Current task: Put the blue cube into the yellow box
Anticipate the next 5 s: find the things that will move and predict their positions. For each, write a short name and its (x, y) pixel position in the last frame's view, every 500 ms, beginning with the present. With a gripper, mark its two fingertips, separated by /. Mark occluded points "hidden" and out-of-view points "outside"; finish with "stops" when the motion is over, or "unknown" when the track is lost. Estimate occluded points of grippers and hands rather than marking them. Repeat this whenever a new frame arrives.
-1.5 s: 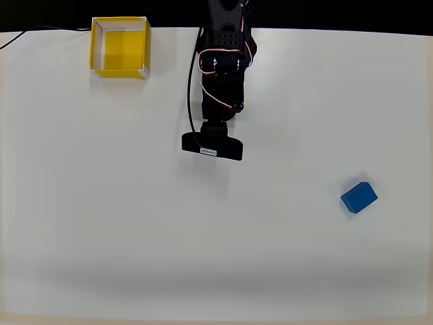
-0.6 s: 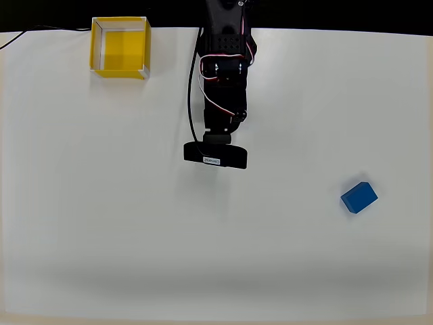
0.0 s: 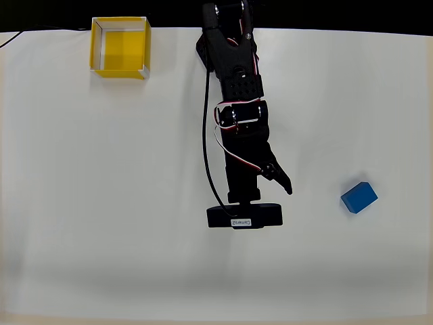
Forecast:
blue cube: (359, 198) (359, 198) (359, 198) (359, 198) (357, 200) (356, 201) (358, 203) (357, 207) (339, 218) (279, 232) (209, 247)
gripper: (251, 205)/(288, 201) (300, 235)/(340, 219) (339, 223)/(377, 204) (348, 210)/(384, 191) (342, 212)/(377, 194) (343, 214)/(374, 198) (349, 217)/(374, 204) (348, 221)/(371, 208) (335, 229)/(359, 216) (274, 257)/(301, 252) (189, 250)/(218, 256)

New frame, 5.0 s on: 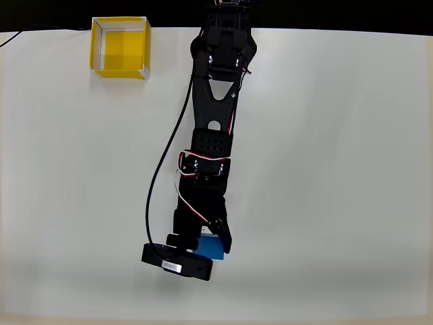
blue cube: (209, 247) (152, 185) (95, 123) (88, 82) (110, 60) (124, 48) (127, 47) stops
gripper: (189, 250)/(218, 256) (68, 186)/(89, 208) (47, 99)/(55, 126) (78, 67)/(83, 96) (102, 39)/(103, 68) (119, 29)/(117, 57) (123, 28)/(121, 55) (126, 30)/(125, 62) (127, 21)/(127, 23) (132, 79)/(132, 79) (198, 129)/(198, 129)

